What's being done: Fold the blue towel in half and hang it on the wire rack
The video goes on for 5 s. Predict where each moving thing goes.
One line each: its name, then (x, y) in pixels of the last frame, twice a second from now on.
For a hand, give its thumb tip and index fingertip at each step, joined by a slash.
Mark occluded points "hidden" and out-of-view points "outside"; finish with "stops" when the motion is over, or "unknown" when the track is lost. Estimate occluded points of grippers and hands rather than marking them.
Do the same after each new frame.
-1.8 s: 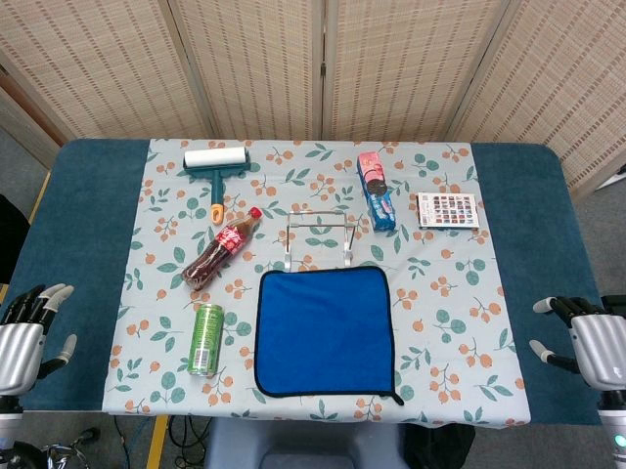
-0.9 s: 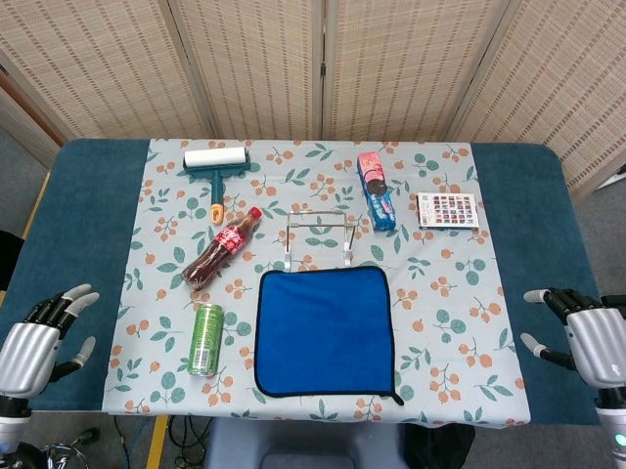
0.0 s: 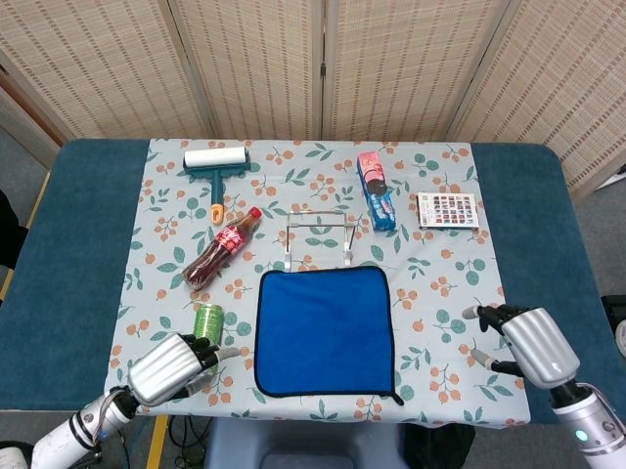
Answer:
left robot hand: (210, 378)/(240, 352) (240, 396)/(272, 373) (243, 395)/(268, 377) (249, 393)/(270, 376) (258, 389)/(274, 376) (269, 382)/(275, 378) stops
right robot hand: (472, 352)/(464, 315) (463, 361)/(451, 324) (459, 365)/(447, 329) (459, 366)/(448, 331) (465, 365)/(455, 329) (471, 362)/(462, 327) (466, 364)/(456, 329) (432, 386)/(413, 354) (413, 393)/(395, 369) (400, 395)/(383, 377) (394, 392)/(378, 375)

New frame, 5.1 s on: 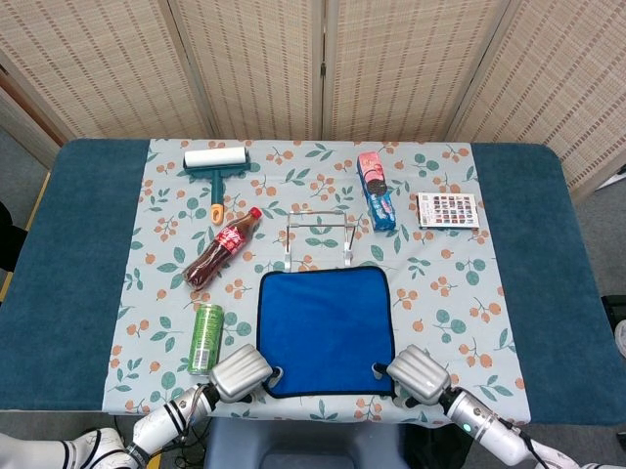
blue and grey towel: (325, 332) (325, 331) (324, 330) (324, 325) (325, 314) (324, 307) (323, 304) (323, 301) stops
left robot hand: (270, 384)/(273, 382) (269, 382)/(272, 381) (269, 378)/(272, 377) (270, 365)/(274, 362) (266, 346)/(272, 340) (264, 325)/(269, 315) (263, 309)/(268, 299) (262, 295)/(267, 285) (261, 284)/(265, 274) (259, 282)/(265, 267) (255, 283)/(268, 247)
right robot hand: (392, 392)/(377, 374) (382, 382)/(375, 372) (379, 375)/(375, 369) (384, 363)/(379, 356) (387, 345)/(383, 337) (385, 331)/(383, 320) (382, 319)/(379, 306) (380, 308)/(376, 294) (378, 298)/(375, 284) (374, 292)/(369, 275) (370, 290)/(353, 244)

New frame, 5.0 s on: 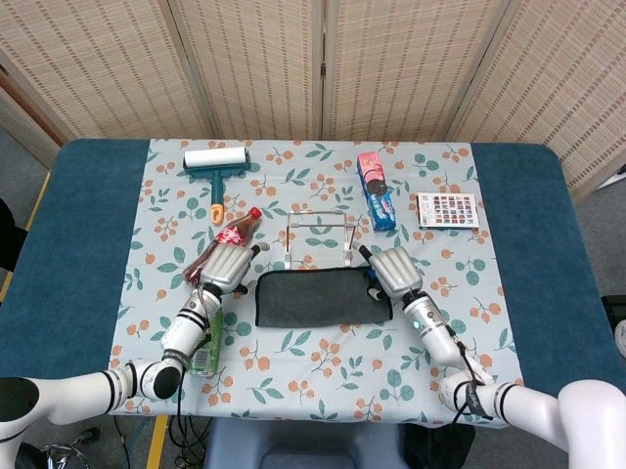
blue and grey towel: (323, 297) (323, 297) (323, 297) (323, 297) (323, 297) (323, 297) (322, 296) (322, 295) (325, 291) (352, 264) (346, 239)
left robot hand: (255, 283)/(268, 247) (235, 282)/(245, 242) (206, 282)/(214, 243) (189, 288)/(195, 249) (182, 291)/(188, 253) (180, 294)/(185, 256) (177, 295)/(183, 258) (172, 293)/(178, 253) (143, 285)/(148, 247) (120, 290)/(122, 250) (106, 296)/(105, 256)
right robot hand: (370, 290)/(353, 244) (387, 287)/(367, 235) (400, 298)/(382, 265) (398, 298)/(380, 275) (385, 295)/(371, 280) (374, 291)/(363, 282) (367, 287)/(359, 282) (365, 285)/(359, 281) (367, 275)/(360, 269) (369, 240)/(362, 233) (357, 206)/(350, 198)

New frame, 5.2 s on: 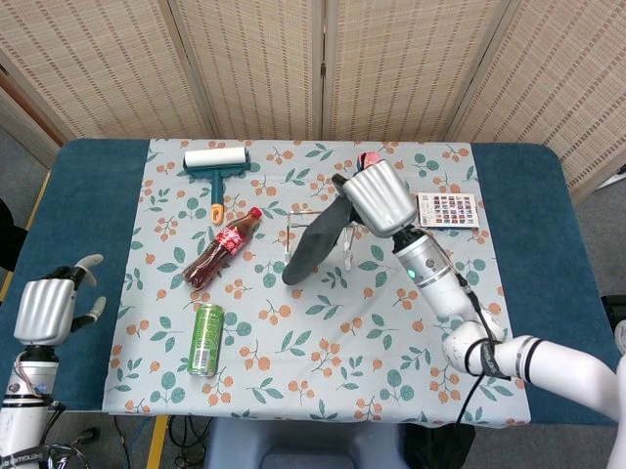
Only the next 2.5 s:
blue and grey towel: (321, 234) (318, 222) (315, 223) (314, 241) stops
left robot hand: (103, 298)/(102, 258) (100, 303)/(98, 260) (97, 304)/(94, 261) (97, 303)/(94, 259) (93, 299)/(89, 256) (85, 301)/(82, 258)
right robot hand: (344, 195)/(336, 187) (326, 171)/(319, 161) (318, 168)/(310, 156) (320, 165)/(307, 128) (342, 176)/(329, 136) (424, 216)/(420, 186)

